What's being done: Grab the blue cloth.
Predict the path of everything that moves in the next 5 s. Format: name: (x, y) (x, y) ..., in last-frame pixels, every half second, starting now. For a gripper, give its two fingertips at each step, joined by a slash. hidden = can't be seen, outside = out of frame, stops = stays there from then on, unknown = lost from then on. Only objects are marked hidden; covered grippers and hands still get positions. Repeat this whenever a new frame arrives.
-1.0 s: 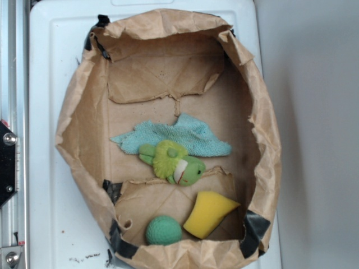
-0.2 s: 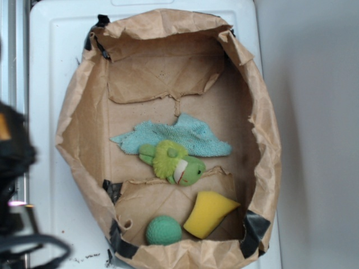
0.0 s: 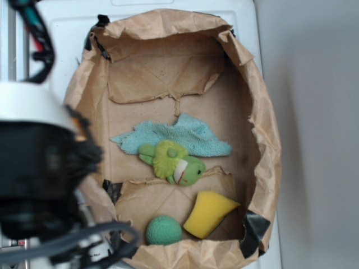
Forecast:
robot's right gripper: (81, 128)/(108, 202) (171, 103)/(213, 151) (186, 91)/(229, 130) (168, 102)/(208, 137) (156, 100)/(194, 137) (157, 100)/(195, 137) (174, 101)/(215, 141) (201, 106)/(244, 144) (204, 110)/(243, 147) (205, 108)/(244, 141) (210, 120)/(233, 139)

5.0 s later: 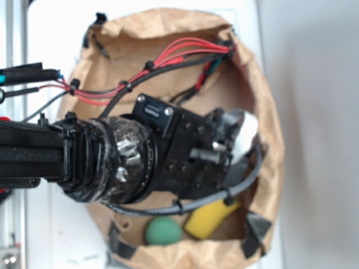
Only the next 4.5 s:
robot's right gripper: (210, 120)/(233, 139) (214, 121)/(225, 130) (205, 123)/(217, 133) (194, 119)/(207, 131) (207, 105)/(232, 127) (212, 101)/(253, 137) (213, 104)/(249, 140) (206, 107)/(239, 141) (209, 115)/(224, 130) (209, 117)/(219, 127)

